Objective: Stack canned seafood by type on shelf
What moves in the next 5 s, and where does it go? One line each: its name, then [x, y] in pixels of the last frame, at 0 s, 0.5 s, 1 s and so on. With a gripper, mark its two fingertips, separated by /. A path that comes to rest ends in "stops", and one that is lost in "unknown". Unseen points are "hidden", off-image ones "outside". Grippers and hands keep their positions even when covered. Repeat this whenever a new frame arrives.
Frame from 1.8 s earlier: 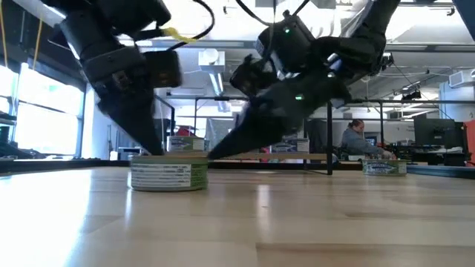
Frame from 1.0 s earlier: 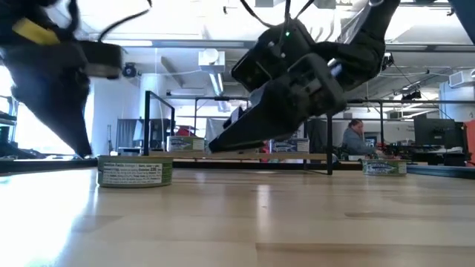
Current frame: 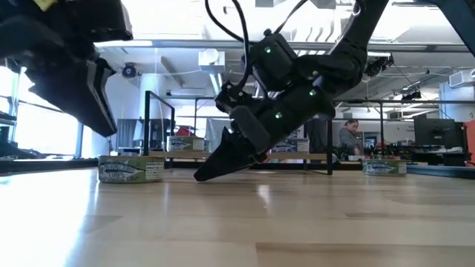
green tuna can: [131, 169] [135, 169] [137, 167] [136, 159] [137, 154] [143, 163] [143, 169] [144, 162] [150, 151] [180, 135] [216, 155]
robot's left gripper: [116, 133]/[113, 134] [123, 154]/[110, 163] [120, 163]/[119, 163] [131, 127]/[131, 127] [134, 125]/[134, 125] [139, 151]/[139, 151] [140, 160]/[131, 171] [130, 165]/[130, 166] [142, 138]/[142, 138] [184, 102]/[184, 102] [207, 84]/[207, 84]
robot's right gripper: [198, 180]/[201, 181] [195, 179]/[197, 180] [196, 180]/[198, 180] [196, 180]/[198, 180] [196, 180]/[197, 180] [196, 181]/[197, 180] [196, 181]/[197, 180] [210, 181]/[211, 181] [252, 186]/[253, 183] [273, 182]/[274, 181] [266, 173]/[267, 173]

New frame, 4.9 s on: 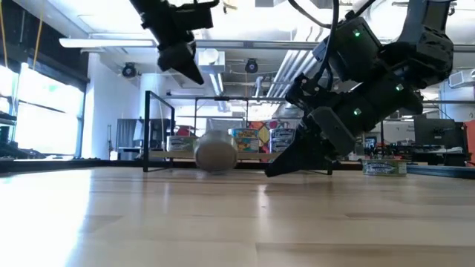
green tuna can: [215, 152] [219, 164] [218, 167] [217, 168] [219, 169] [223, 166] [227, 161] [232, 156] [229, 142] [222, 139] [223, 142]
robot's left gripper: [203, 83]/[203, 83] [219, 113]/[219, 113] [223, 162]/[223, 162] [220, 121]/[220, 121] [211, 158]/[205, 165] [207, 170]/[206, 170] [225, 150]/[225, 150] [236, 134]/[236, 134] [228, 106]/[228, 106] [229, 104]/[224, 110] [245, 102]/[244, 111]
robot's right gripper: [266, 174]/[267, 173] [266, 173]/[266, 172] [268, 176]/[267, 175] [268, 174]/[267, 174] [266, 166]/[264, 168] [243, 112]/[242, 115] [244, 159]/[230, 138] [250, 166]/[234, 140] [240, 153]/[236, 144] [229, 144]/[229, 142] [230, 147]/[230, 145]

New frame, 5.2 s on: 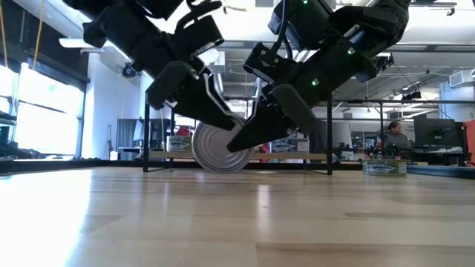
green tuna can: [223, 142] [220, 144] [212, 107] [204, 88] [200, 115] [195, 125] [195, 130] [196, 133] [194, 134] stops
robot's left gripper: [235, 120]/[233, 128] [222, 135]/[220, 139] [203, 96]/[201, 100] [219, 66]/[219, 71] [204, 107]/[201, 111] [198, 123]/[195, 128] [204, 125]/[199, 130] [203, 125]/[197, 132] [191, 125]/[185, 133] [194, 113]/[191, 121] [242, 91]/[241, 92]
robot's right gripper: [230, 147]/[230, 145] [233, 151]/[234, 150] [286, 175]/[282, 171] [315, 187]/[315, 176] [310, 188]/[310, 177] [307, 186]/[308, 175] [307, 186]/[307, 175] [307, 186]/[307, 175] [307, 186]/[307, 175] [303, 184]/[304, 173] [377, 152]/[370, 142]

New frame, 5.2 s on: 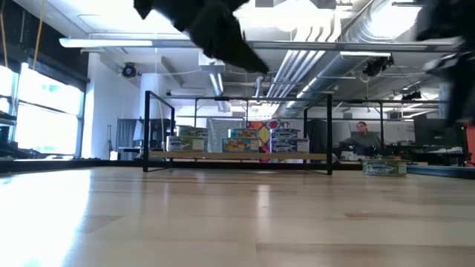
turquoise and yellow tuna can: hidden hidden [455, 178] [402, 176] [335, 174] [321, 174] [310, 173] [295, 171] [249, 160] [239, 134] [240, 129]
robot's left gripper: [267, 74]/[266, 73] [254, 70]/[258, 70] [253, 73]/[257, 73] [259, 78]/[262, 76] [266, 77]/[268, 75] [288, 117]/[281, 119] [309, 172]/[299, 183] [285, 177]/[285, 178] [246, 151]/[246, 151] [235, 125]/[235, 125] [247, 111]/[247, 111]
robot's right gripper: [458, 130]/[438, 128] outside [425, 148]/[420, 149] [414, 156]/[412, 155] [298, 131]/[298, 132] [327, 67]/[326, 69] [334, 72]/[333, 73] [335, 79]/[335, 80] [337, 83]/[336, 84] stops

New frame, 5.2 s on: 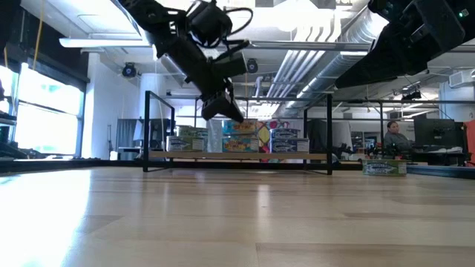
dark blue tuna can: hidden hidden hidden hidden hidden hidden [139, 171] [191, 171] [211, 171] [211, 171] [225, 171]
robot's left gripper: [243, 119]/[243, 119] [243, 121]/[243, 123] [243, 86]/[244, 90] [201, 53]/[201, 54] outside outside [158, 119]/[159, 121] [193, 163]/[195, 164] [254, 109]/[254, 109] [204, 149]/[195, 162] [212, 168]/[211, 169]
robot's right gripper: [337, 83]/[336, 84] [337, 83]/[336, 84] [338, 89]/[338, 89] [335, 138]/[336, 138] [323, 167]/[322, 165] [325, 169]/[323, 167] [321, 165]/[320, 164] [316, 160]/[316, 158] [306, 145]/[306, 145] [305, 142]/[305, 143] [291, 122]/[291, 122]

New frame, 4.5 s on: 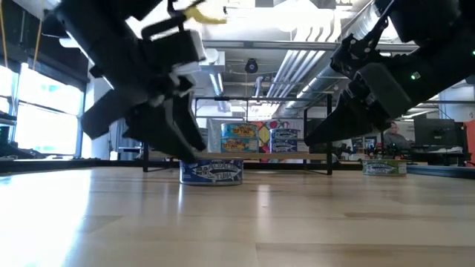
dark blue tuna can: [211, 171] [225, 171] [226, 166] [226, 151] [231, 147] [255, 128] [269, 126] [284, 123] [290, 122] stops
robot's left gripper: [204, 149]/[195, 162] [212, 168]/[211, 169] [229, 148]/[229, 148] [224, 122]/[224, 122] [224, 120]/[224, 120] [198, 125]/[198, 125] stops
robot's right gripper: [305, 142]/[305, 143] [291, 122]/[291, 122] [279, 117]/[269, 109] [261, 139]/[247, 115] [232, 167]/[224, 148] [270, 118]/[267, 111] [291, 110]/[290, 104] [297, 127]/[297, 120] [297, 130]/[296, 119] [296, 134]/[296, 124] [299, 130]/[300, 119]

